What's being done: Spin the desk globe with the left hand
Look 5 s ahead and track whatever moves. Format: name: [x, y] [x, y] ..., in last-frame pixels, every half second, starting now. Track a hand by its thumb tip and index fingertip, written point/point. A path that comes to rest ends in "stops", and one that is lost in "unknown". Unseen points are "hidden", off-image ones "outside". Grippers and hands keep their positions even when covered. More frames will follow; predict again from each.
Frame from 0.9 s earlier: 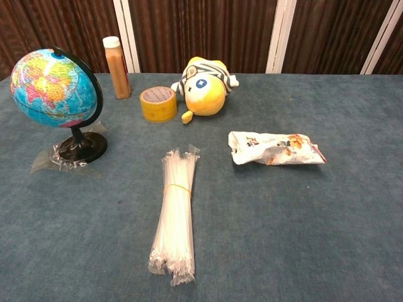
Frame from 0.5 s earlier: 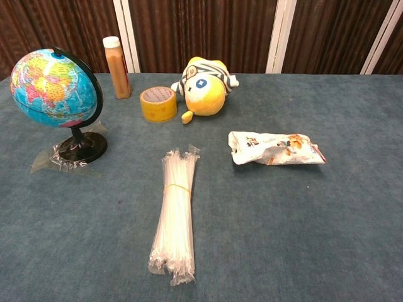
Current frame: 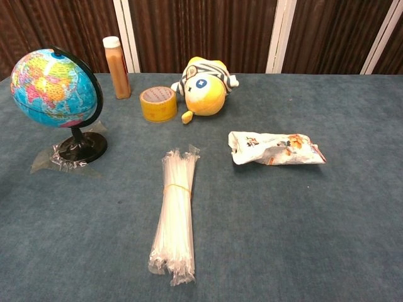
left robot hand: outside [20, 77]/[11, 13] [36, 82]/[29, 24] [36, 80]/[27, 26] [26, 77]/[14, 25] [19, 74]/[7, 26] [16, 71]/[8, 28] outside [3, 79]/[0, 23] [29, 84]/[24, 28] [42, 86]/[34, 30]

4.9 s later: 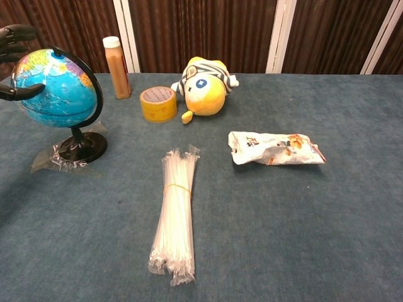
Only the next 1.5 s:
left robot hand: [44, 86]/[37, 30] [34, 84]/[24, 30] [26, 80]/[13, 30] [20, 75]/[11, 32]

